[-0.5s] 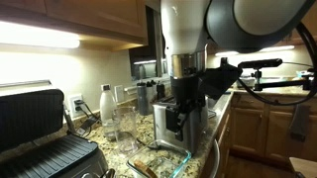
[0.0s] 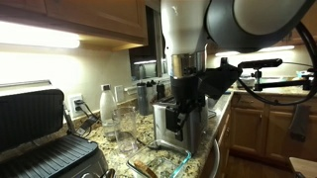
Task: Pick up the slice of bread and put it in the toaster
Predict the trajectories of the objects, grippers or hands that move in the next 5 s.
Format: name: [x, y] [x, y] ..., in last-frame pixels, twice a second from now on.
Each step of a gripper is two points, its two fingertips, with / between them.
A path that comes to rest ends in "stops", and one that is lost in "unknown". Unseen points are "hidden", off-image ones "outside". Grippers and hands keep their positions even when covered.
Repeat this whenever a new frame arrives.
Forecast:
slice of bread: [146, 172] [146, 172] [146, 172] [146, 172] [146, 172] [146, 171] [150, 170] [153, 168] [154, 157] [153, 138] [153, 118]
gripper: [196, 122]/[179, 138] [191, 125]/[175, 142] [178, 136]/[160, 157] [171, 143]/[152, 164] [159, 146]/[140, 167] [153, 147]/[134, 168] [152, 152]/[137, 168] [148, 157]/[142, 164] [146, 152]/[143, 155] [145, 124]/[142, 126] [149, 106]/[145, 107]

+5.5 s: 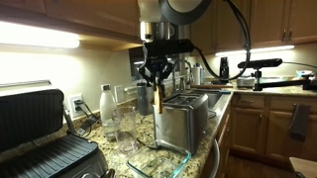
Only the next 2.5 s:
slice of bread: [158, 99] [166, 88] [175, 90] [180, 92] [179, 92] [175, 93]
gripper: [158, 89]/[155, 90] [166, 77]/[163, 78] [177, 81]/[174, 81] [183, 83]/[180, 83] [183, 82]/[180, 82] [178, 86]/[175, 86]

